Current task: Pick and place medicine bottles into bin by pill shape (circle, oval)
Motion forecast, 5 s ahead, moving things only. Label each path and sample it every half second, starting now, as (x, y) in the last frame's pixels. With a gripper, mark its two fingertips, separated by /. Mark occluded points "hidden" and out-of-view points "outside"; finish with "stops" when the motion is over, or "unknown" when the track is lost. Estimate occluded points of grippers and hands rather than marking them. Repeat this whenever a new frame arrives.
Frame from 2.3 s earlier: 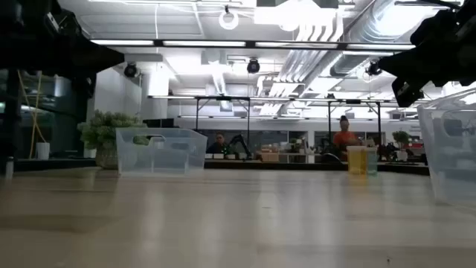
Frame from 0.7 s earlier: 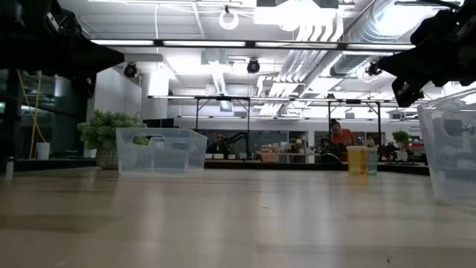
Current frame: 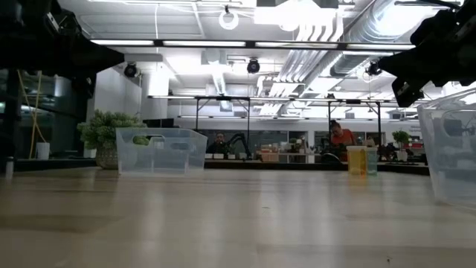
robot's left gripper: (124, 59)/(124, 59) (124, 53)/(124, 52) outside outside outside outside outside outside outside outside outside

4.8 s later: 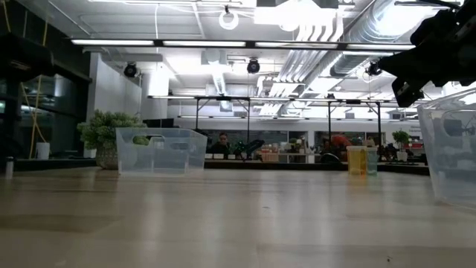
pink medicine bottle: hidden hidden hidden hidden hidden hidden hidden (36, 89) (146, 89) (163, 128) (159, 147)
robot's left gripper: outside outside outside outside outside outside outside (84, 50)/(64, 45) (169, 63)/(166, 62) (162, 126)/(162, 125) (163, 139)/(162, 139)

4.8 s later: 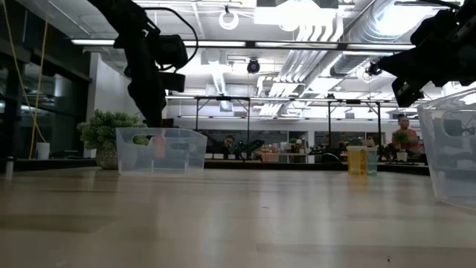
pink medicine bottle: (159, 143) (159, 154) stops
robot's left gripper: (160, 132)/(160, 132) (162, 141)/(161, 141) (161, 141)/(161, 141) (171, 122)/(172, 122) (208, 47)/(213, 35) outside outside outside outside stops
robot's right gripper: (377, 67)/(377, 67) (377, 67)/(377, 67) (377, 67)/(377, 67) (377, 67)/(377, 67) (377, 67)/(377, 67) (373, 57)/(373, 57) (377, 11)/(377, 11) (349, 35)/(349, 35) (365, 106)/(379, 111) (369, 137)/(386, 138) (369, 143)/(384, 144)

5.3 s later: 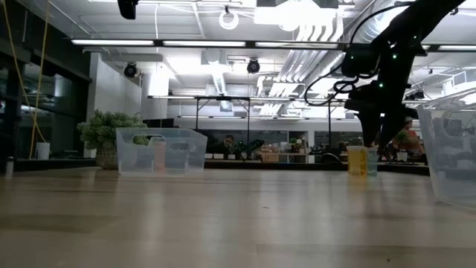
green medicine bottle: (371, 162) (371, 162) (371, 162) (374, 152) (367, 115) (306, 29) (272, 14) (237, 28) (207, 88) (191, 130) (193, 141)
robot's left gripper: outside outside outside outside outside outside (183, 4)/outside outside outside stops
robot's right gripper: (367, 147)/(381, 148) (364, 155)/(376, 154) (365, 155)/(375, 154) (371, 154)/(377, 153) (365, 109)/(370, 110) (309, 23)/(310, 31) outside/(301, 2) (240, 22)/(243, 28) (202, 86)/(207, 89) (193, 126)/(198, 127) (197, 132)/(202, 132)

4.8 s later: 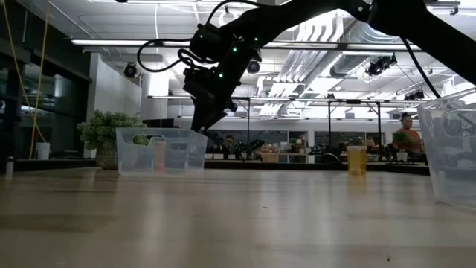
green medicine bottle: (192, 139) (194, 143) (182, 165) stops
robot's right gripper: (195, 131)/(200, 131) (199, 133)/(204, 133) (198, 133)/(205, 133) (220, 89)/(225, 93) (275, 38)/(278, 50) outside/(299, 8) outside/(298, 6) outside/(298, 5) outside/(298, 5) outside/(298, 7) outside/(299, 9)

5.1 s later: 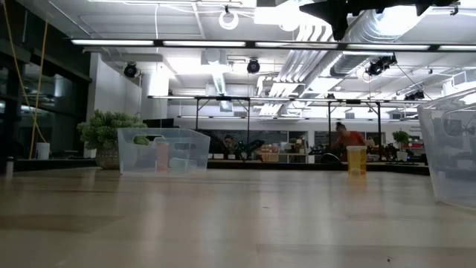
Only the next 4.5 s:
robot's left gripper: outside outside outside outside (17, 27)/outside outside outside outside (163, 82)/(166, 80) (158, 136)/(158, 137)
robot's right gripper: outside/(299, 10) outside/(299, 13) outside/(299, 13) outside/(299, 14) (300, 2)/(299, 17) outside/(299, 5) outside outside outside outside

